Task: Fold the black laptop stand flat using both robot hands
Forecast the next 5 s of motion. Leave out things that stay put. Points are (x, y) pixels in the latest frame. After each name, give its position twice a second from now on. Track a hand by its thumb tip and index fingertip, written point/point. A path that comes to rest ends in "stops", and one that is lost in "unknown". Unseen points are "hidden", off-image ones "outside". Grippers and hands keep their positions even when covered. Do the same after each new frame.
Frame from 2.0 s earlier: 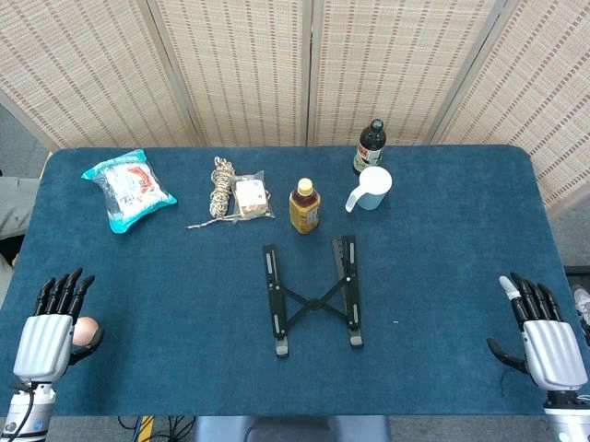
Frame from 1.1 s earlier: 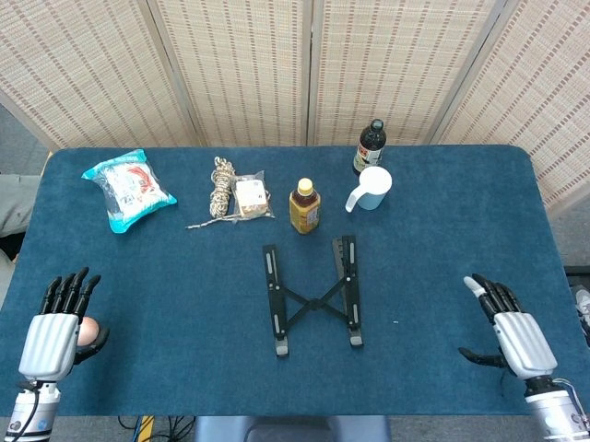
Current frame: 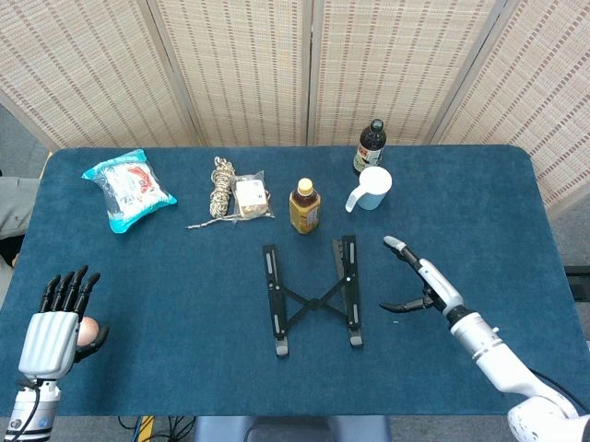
black folding laptop stand: (313, 296) (313, 296) (305, 301) (304, 308) (305, 315) stops
left robot hand: (106, 328)/(99, 274) (110, 326)/(103, 274) (112, 326)/(105, 274) (122, 324)/(117, 270) (129, 323)/(127, 270) (129, 325)/(128, 272) (129, 326)/(127, 273) (127, 327)/(124, 273) (126, 328)/(122, 274) (126, 327)/(122, 274) (130, 329)/(129, 275)
right robot hand: (381, 305)/(385, 239) (351, 291)/(357, 230) (336, 289)/(337, 229) (357, 323)/(346, 252) (377, 359)/(357, 280) (384, 378)/(360, 296) (384, 371)/(365, 288) (368, 360)/(349, 282) (355, 360)/(335, 288) (353, 364)/(335, 296) (356, 364)/(337, 298)

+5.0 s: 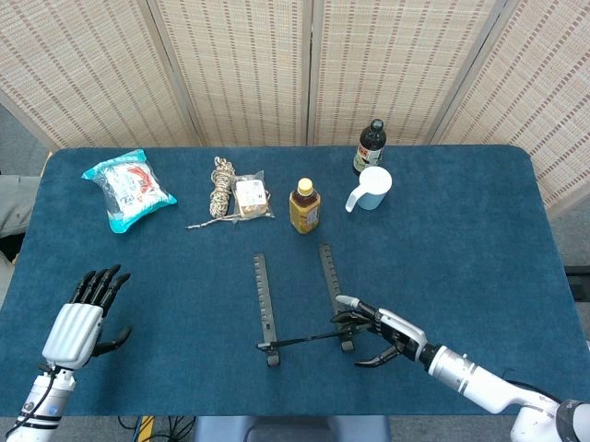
left robot hand: (130, 329)/(129, 275) (161, 334)/(173, 289) (205, 355)/(223, 322) (227, 364)/(248, 332) (246, 370)/(268, 341) (250, 371)/(272, 343) (246, 371)/(268, 343) (247, 374)/(268, 345) (245, 370)/(266, 340) (228, 348)/(245, 316) (195, 319)/(209, 282)
right robot hand: (356, 364)/(337, 298) (370, 341)/(354, 261) (378, 339)/(364, 256) (381, 340)/(368, 259) (383, 341)/(371, 260) (385, 341)/(373, 261) (385, 342)/(373, 262) (385, 341)/(374, 262) (385, 339)/(375, 259) (381, 339)/(369, 260) (371, 337)/(352, 264)

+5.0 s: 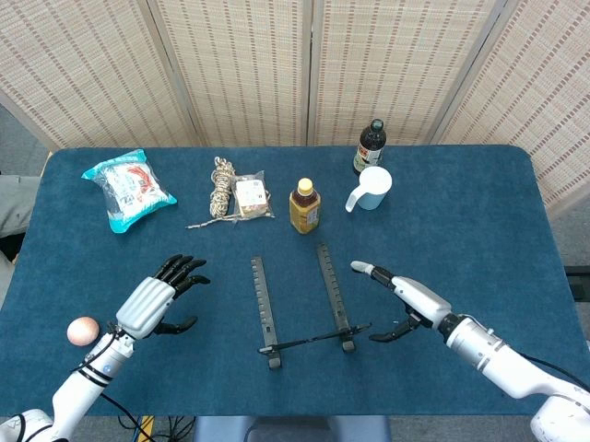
black folding laptop stand: (305, 319) (304, 315) (301, 304) (301, 305) (301, 305) (298, 305) (284, 302) stops
left robot hand: (195, 319)/(209, 282) (172, 304)/(183, 266) (172, 296)/(183, 259) (185, 288)/(202, 254) (200, 285)/(218, 250) (195, 284)/(211, 249) (197, 282)/(214, 248) (215, 284)/(234, 250) (225, 284)/(244, 248) (233, 287)/(251, 250) (237, 286)/(256, 251)
right robot hand: (371, 337)/(352, 264) (358, 309)/(327, 239) (348, 285)/(336, 215) (370, 313)/(331, 270) (348, 319)/(319, 291) (330, 321)/(298, 295) (317, 327)/(281, 304) (318, 327)/(281, 304) (315, 328)/(279, 306) (315, 328)/(278, 306) (311, 329)/(274, 305)

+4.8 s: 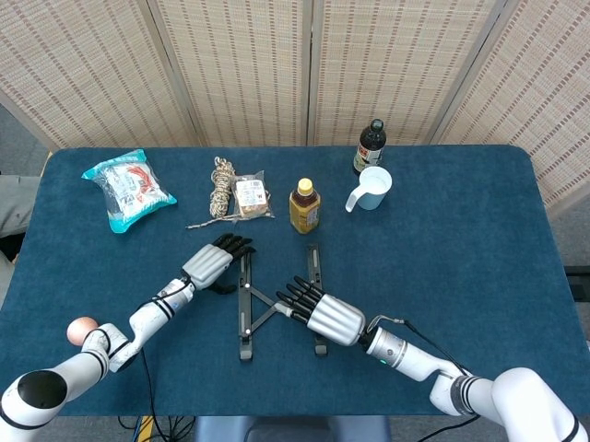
black folding laptop stand: (281, 301) (278, 298) (275, 293) (272, 290) stops
left robot hand: (236, 287)/(255, 250) (237, 285)/(257, 251) (238, 285)/(258, 252) (239, 287)/(260, 254) (242, 291)/(262, 254) (220, 280)/(236, 241) (196, 271)/(209, 230) (180, 267)/(188, 224) (176, 268)/(182, 224) stops
right robot hand: (313, 329)/(277, 306) (308, 329)/(269, 304) (301, 328)/(261, 303) (294, 325)/(253, 300) (288, 323)/(244, 299) (290, 323)/(247, 303) (287, 322)/(244, 308) (286, 321)/(239, 311) (287, 319)/(237, 310) (285, 317)/(235, 307) (279, 314)/(238, 305)

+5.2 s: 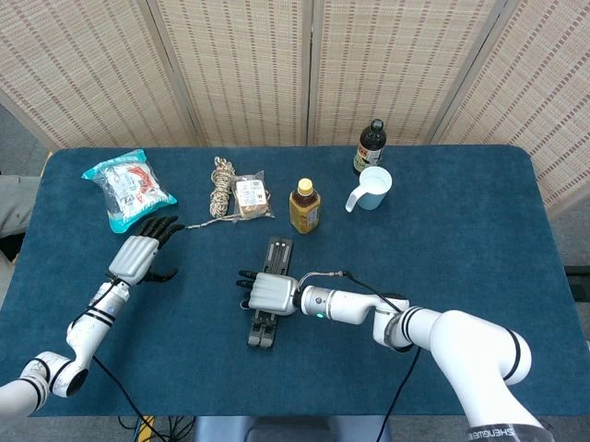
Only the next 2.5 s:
left robot hand: (177, 270)/(184, 227) (179, 271)/(186, 228) (162, 274)/(168, 230) (131, 290)/(129, 243) (105, 312)/(96, 264) (97, 322)/(88, 274)
right robot hand: (275, 313)/(242, 305) (269, 315)/(226, 301) (322, 303)/(284, 265) (406, 305)/(391, 248) (468, 323)/(475, 260) (483, 332)/(496, 269)

